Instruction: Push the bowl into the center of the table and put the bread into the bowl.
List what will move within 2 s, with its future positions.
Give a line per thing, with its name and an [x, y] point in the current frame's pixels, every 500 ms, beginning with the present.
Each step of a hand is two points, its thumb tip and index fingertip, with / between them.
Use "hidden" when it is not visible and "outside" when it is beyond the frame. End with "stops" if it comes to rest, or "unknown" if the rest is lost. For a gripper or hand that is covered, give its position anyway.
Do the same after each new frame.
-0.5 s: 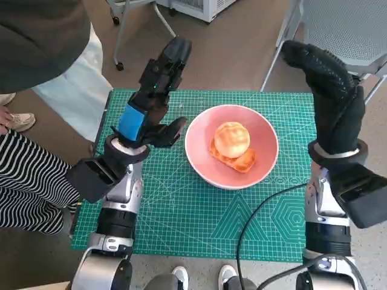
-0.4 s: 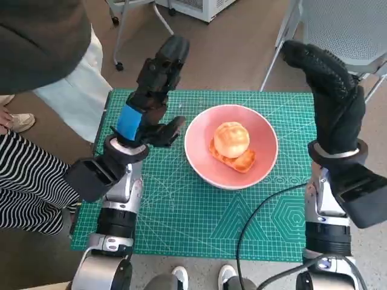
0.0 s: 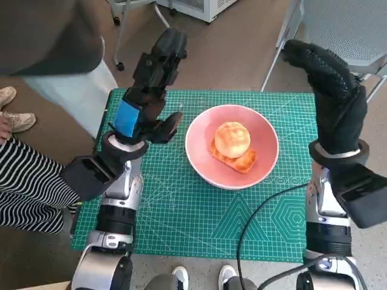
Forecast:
right robot hand: [312, 80]/[285, 47] [312, 80]/[286, 47] [315, 80]/[290, 46] [318, 80]/[293, 46] [320, 82]/[294, 47]
human hand: outside [2, 94]/[62, 79] [15, 91]/[77, 77] [23, 91]/[88, 79] [27, 95]/[92, 84]

